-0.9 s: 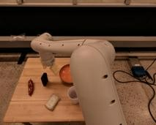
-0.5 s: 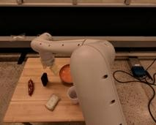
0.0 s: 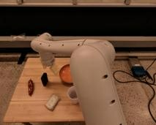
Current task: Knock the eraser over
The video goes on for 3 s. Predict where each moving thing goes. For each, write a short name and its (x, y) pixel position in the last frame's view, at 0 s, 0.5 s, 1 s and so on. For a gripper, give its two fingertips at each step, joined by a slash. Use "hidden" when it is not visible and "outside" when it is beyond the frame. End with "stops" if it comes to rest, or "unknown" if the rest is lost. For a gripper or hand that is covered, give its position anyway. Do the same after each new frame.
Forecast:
black eraser: (45, 79) (45, 79) (45, 79) (45, 79) (45, 79) (43, 79) (41, 79)
robot's right gripper: (56, 75)/(44, 70) (56, 75)/(44, 70) (56, 75)/(44, 70) (56, 75)/(45, 70) (62, 81)/(50, 75) (58, 87)/(46, 81) (51, 83)/(38, 79)

